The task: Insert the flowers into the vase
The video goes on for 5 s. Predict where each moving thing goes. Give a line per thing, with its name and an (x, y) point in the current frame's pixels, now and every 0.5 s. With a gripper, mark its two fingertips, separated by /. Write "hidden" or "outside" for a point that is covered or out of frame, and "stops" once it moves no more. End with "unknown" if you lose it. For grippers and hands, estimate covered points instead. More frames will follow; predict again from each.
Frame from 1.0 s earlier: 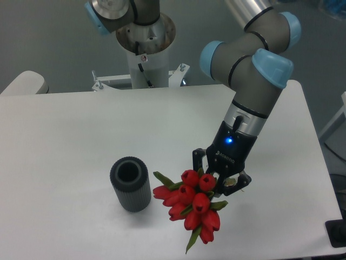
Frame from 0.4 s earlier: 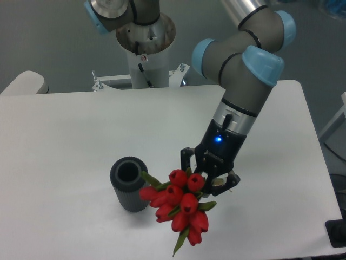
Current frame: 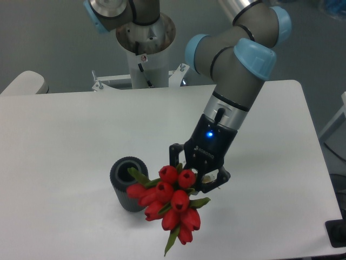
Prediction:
red tulip bouquet: (172, 200) (156, 190) (121, 159) (97, 151) (93, 153) (96, 161) (99, 169) (101, 172) (104, 174) (111, 175) (120, 174)
gripper: (185, 201)/(176, 195) (162, 197)/(153, 190) (131, 174)/(122, 166) (98, 166)/(91, 158) (100, 167)/(94, 160) (104, 174)/(98, 167) (105, 182)/(100, 175) (108, 182)/(103, 175) (110, 183)/(105, 176) (119, 187)/(111, 177) (132, 191)/(117, 172)

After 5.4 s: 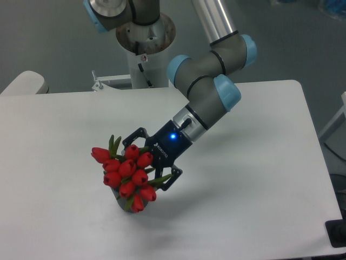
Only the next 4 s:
gripper: (142, 193)/(119, 166) (144, 191)/(120, 164) (144, 187)/(121, 160) (161, 177)/(136, 152) (202, 167)/(173, 146) (261, 171)/(226, 156) (297, 180)/(260, 163) (300, 188)/(267, 168) (289, 195)/(258, 174)

